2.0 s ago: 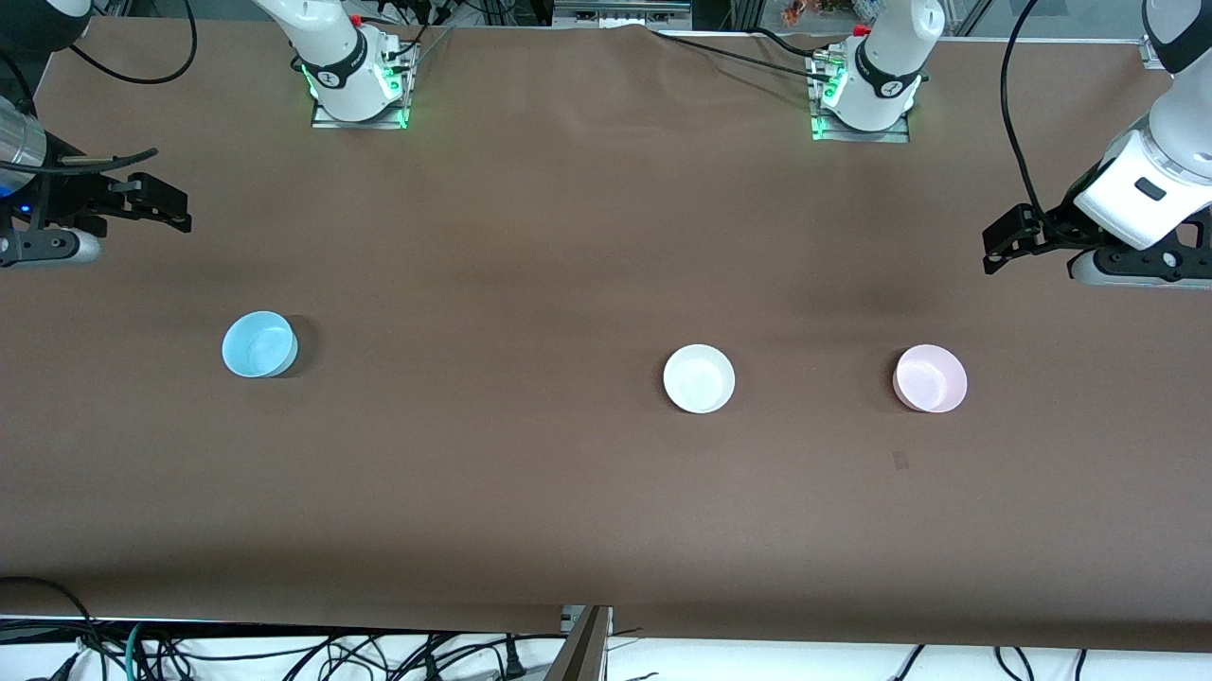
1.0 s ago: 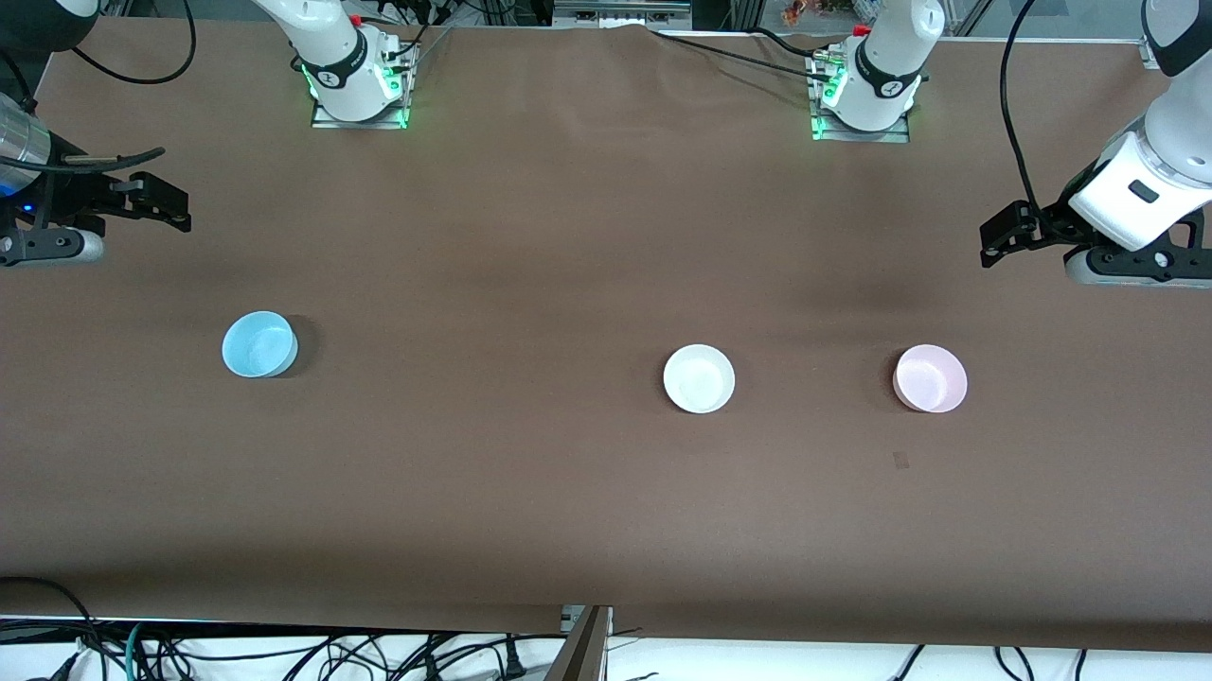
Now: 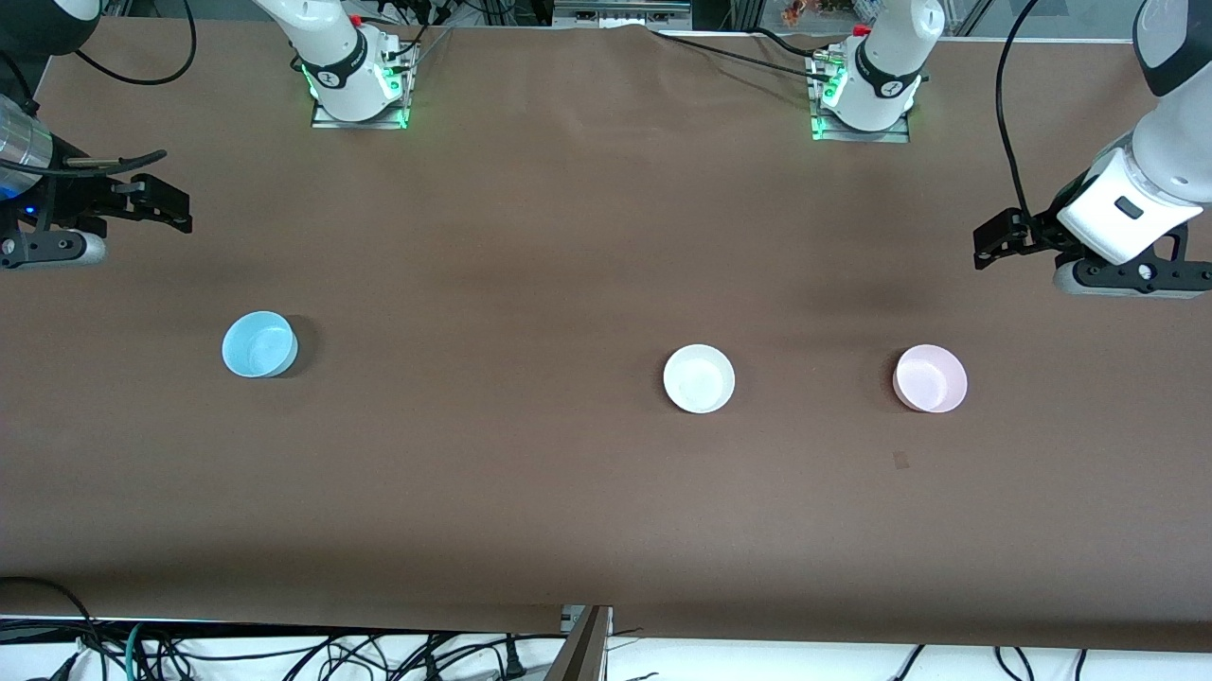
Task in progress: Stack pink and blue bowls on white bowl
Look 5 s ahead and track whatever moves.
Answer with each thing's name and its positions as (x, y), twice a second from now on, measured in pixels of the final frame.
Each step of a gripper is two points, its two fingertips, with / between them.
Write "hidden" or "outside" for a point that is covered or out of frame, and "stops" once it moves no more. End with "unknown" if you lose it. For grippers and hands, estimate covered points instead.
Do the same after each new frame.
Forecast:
pink bowl: (930, 378) (930, 378) (930, 378) (930, 378) (930, 378) (930, 378) (930, 378) (930, 378) (888, 377) (842, 376) (797, 375)
robot's left gripper: (980, 261)/(1055, 264) (981, 264)/(1055, 266) (980, 321)/(1053, 322) (1002, 370)/(1069, 383) (1003, 380)/(1065, 398) (1002, 388)/(1060, 411) (985, 395)/(1039, 418) (953, 385)/(996, 408) (954, 393)/(963, 398) (937, 402)/(939, 403) (840, 393)/(842, 394)
robot's right gripper: (107, 230)/(185, 226) (107, 230)/(185, 226) (107, 231)/(185, 226) (107, 231)/(185, 226) (109, 235)/(188, 230) (122, 249)/(198, 243) (124, 254)/(200, 249) (124, 254)/(199, 249) stops

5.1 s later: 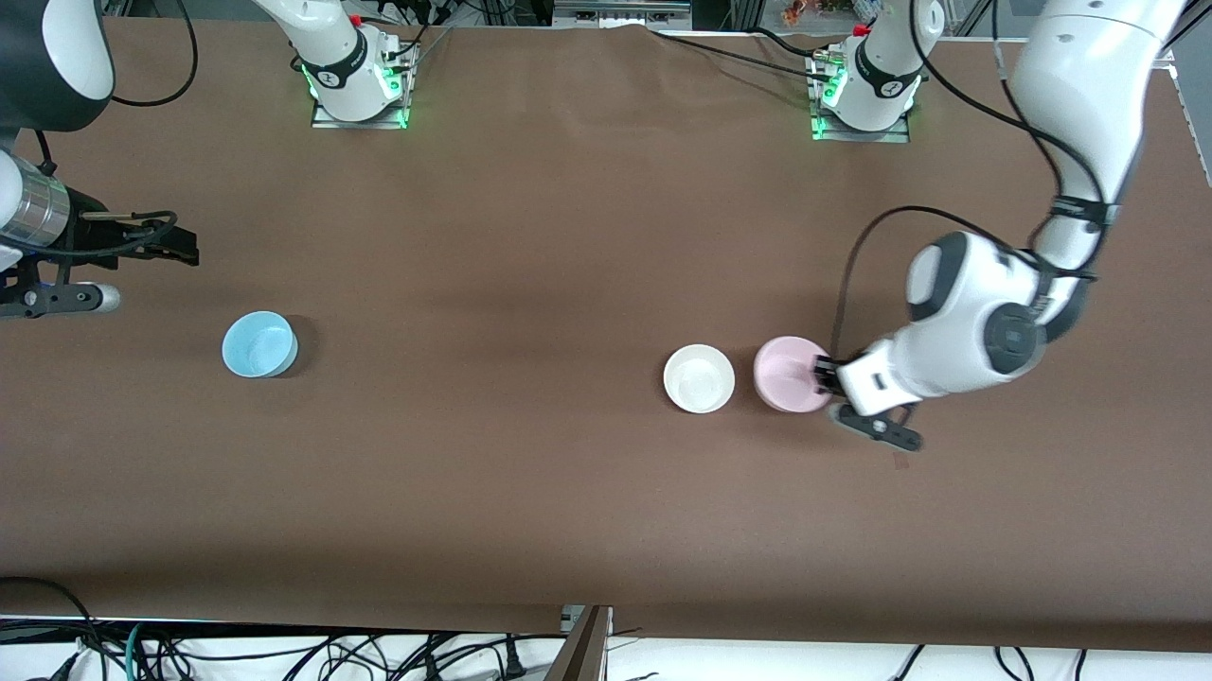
pink bowl: (792, 375) (749, 371) (706, 368) (699, 376) stops
blue bowl: (259, 344) (259, 344) (259, 344) (259, 344) (259, 344) (259, 344) (259, 344) (259, 344) (260, 345) (270, 352) (341, 348)
robot's left gripper: (825, 389)/(826, 390) (728, 361)/(730, 362) (726, 373)/(727, 373) (722, 376)/(737, 379) (736, 387)/(787, 396) (839, 403)/(898, 405) (864, 371)/(923, 379) (955, 340)/(1026, 350) (1002, 319)/(1086, 325) (983, 241)/(1065, 249) (1003, 260)/(1081, 262)
robot's right gripper: (118, 262)/(193, 258) (111, 297)/(182, 296) (138, 344)/(202, 341) (155, 365)/(213, 361) (158, 369)/(216, 365) (186, 373)/(238, 371) (197, 357)/(244, 357) (205, 346)/(245, 345) (227, 346)/(231, 345) (235, 352)/(236, 352) (308, 356)/(309, 356)

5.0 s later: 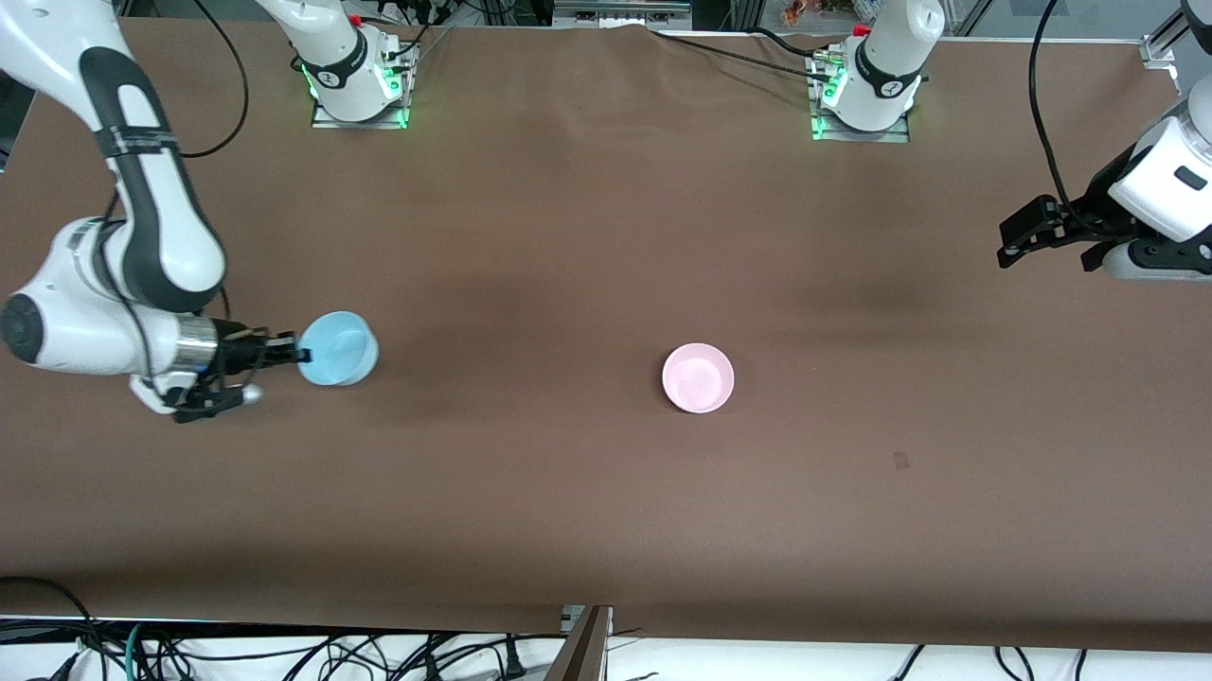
blue bowl: (337, 348) (469, 336) (581, 340) (639, 356) (680, 363) (694, 363) (695, 363) (698, 364) (699, 367) stops
robot's right gripper: (304, 357)/(306, 356) (437, 339)/(438, 339) (552, 340)/(553, 340) (609, 349)/(611, 349) (650, 354)/(651, 354) (664, 351)/(665, 352) (664, 351)/(665, 352) (666, 352)/(667, 352) (670, 354)/(671, 354) (670, 356)/(671, 356) (658, 354)/(679, 361)

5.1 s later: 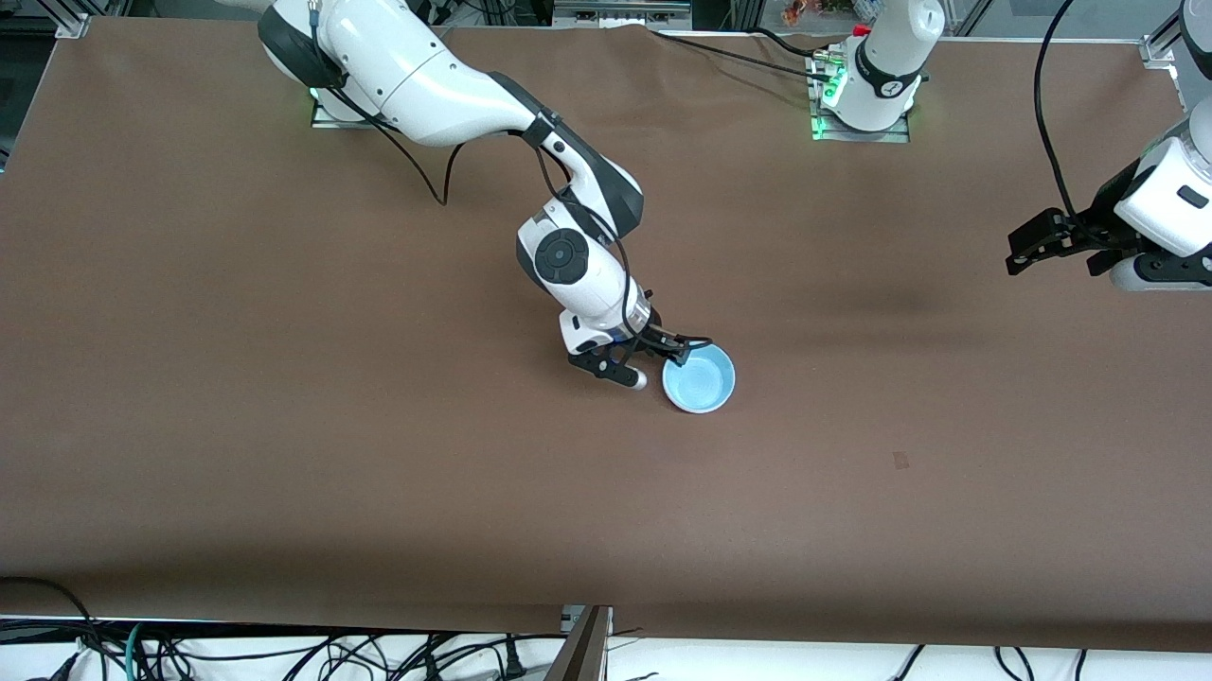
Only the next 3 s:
robot's right gripper: (654, 353)/(679, 362) (588, 352)/(640, 368) (426, 349)/(487, 345) (256, 333)/(325, 320) (152, 260)/(230, 251) (115, 234)/(197, 223) (86, 219)/(172, 207)

